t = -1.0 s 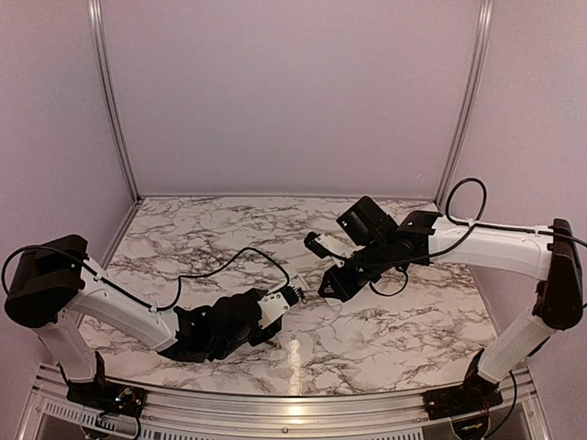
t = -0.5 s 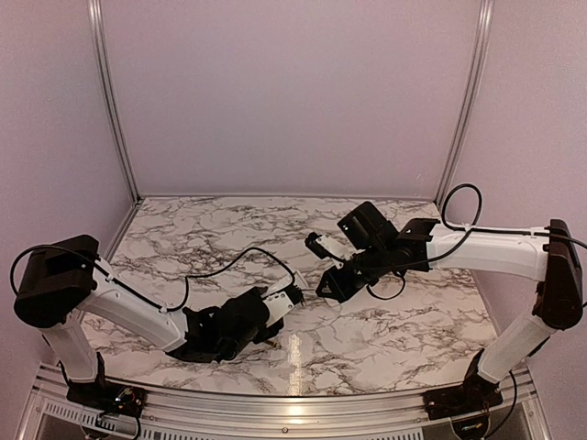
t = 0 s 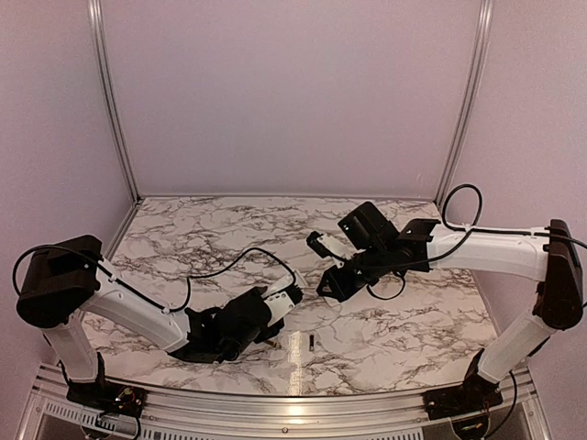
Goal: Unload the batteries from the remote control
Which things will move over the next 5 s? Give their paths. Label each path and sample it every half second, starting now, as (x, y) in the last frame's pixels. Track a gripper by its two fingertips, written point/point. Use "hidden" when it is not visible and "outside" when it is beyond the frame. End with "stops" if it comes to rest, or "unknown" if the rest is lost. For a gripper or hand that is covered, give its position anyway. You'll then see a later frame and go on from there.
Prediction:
white remote control: (283, 288) (277, 279) (262, 259) (256, 255) (254, 253) (253, 252) (253, 252) (253, 252) (248, 255) (232, 266) (209, 285)
thin clear-handled screwdriver: (321, 291) (342, 262) hidden hidden hidden hidden (383, 291) stops
robot's left gripper: (265, 289)/(279, 308) (258, 278)/(274, 296) (244, 262)/(264, 275) (237, 258)/(258, 269) (235, 258)/(256, 268) (236, 258)/(256, 268) (236, 258)/(257, 268) (236, 258)/(256, 268) (234, 259)/(256, 267) (205, 274)/(226, 278) (184, 293)/(204, 295)
robot's right gripper: (319, 292)/(322, 290) (341, 266)/(344, 264) (377, 259)/(381, 258) (388, 262)/(392, 261) (383, 276)/(387, 275) (381, 282)/(385, 282) (380, 291)/(385, 291) (378, 285)/(392, 284) (372, 257)/(405, 257) (363, 261)/(393, 261) (358, 262)/(388, 260)

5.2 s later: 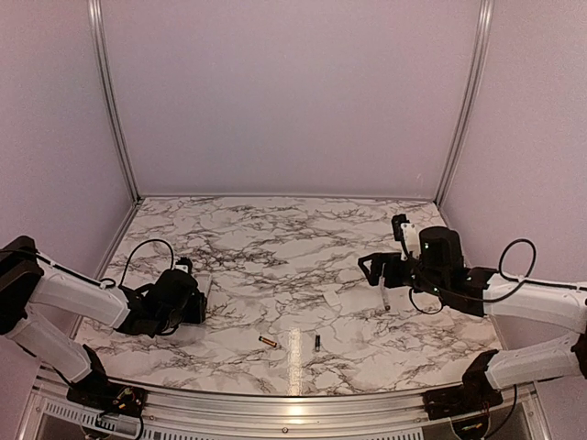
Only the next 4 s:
robot's left gripper: (185, 300)/(205, 301) (186, 303)/(205, 304) (172, 291)/(207, 291) (134, 230)/(172, 223) (101, 223)/(138, 216) (105, 236)/(138, 231) (110, 235)/(142, 230) (112, 231)/(143, 227) (118, 231)/(149, 230)
robot's right gripper: (359, 261)/(388, 259) (359, 262)/(388, 260) (359, 262)/(388, 260) (365, 225)/(399, 224) (383, 210)/(419, 207) (412, 223)/(445, 221) (416, 236)/(450, 231) (420, 252)/(452, 246) (424, 247)/(456, 245)

